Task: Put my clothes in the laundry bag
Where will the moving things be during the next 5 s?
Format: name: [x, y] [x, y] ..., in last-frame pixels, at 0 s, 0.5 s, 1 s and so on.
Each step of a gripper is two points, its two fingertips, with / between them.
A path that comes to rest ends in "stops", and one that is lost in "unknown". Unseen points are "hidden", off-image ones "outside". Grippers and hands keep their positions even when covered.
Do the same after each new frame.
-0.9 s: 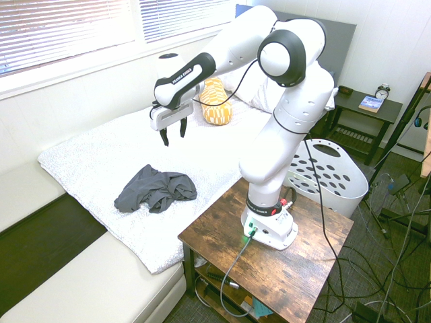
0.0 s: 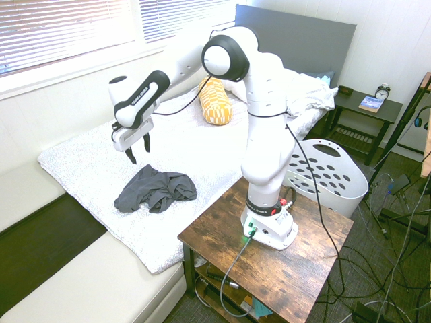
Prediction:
dark gray garment: [156, 190] [156, 190] [156, 190] [156, 190] [156, 190] [156, 185] [156, 175] [160, 163] [211, 131] [260, 103] [301, 114]
robot gripper: [135, 164]/[148, 152] [141, 188]/[152, 175] [144, 201]/[153, 187] [147, 201]/[153, 190] [151, 197]/[154, 191] [154, 184]/[156, 181] [155, 162]/[157, 159] [160, 138]/[162, 135] [211, 95]/[213, 92] [264, 62]/[265, 59] [300, 81]/[301, 78]

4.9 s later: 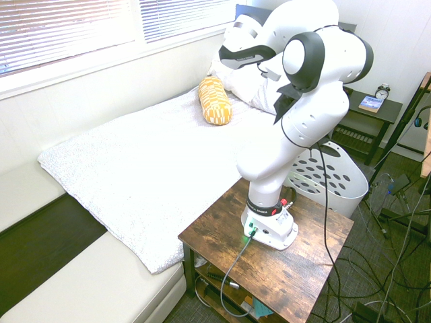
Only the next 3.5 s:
dark gray garment: [300, 111] [310, 132] [316, 139] [311, 147] [306, 178] hidden hidden hidden
robot gripper: [299, 79]/[300, 75] [307, 99]/[309, 96] [313, 111]/[315, 108] [308, 119]/[309, 116] [305, 131]/[306, 122] [296, 136]/[299, 124] [263, 128]/[271, 115] [236, 118]/[247, 106]

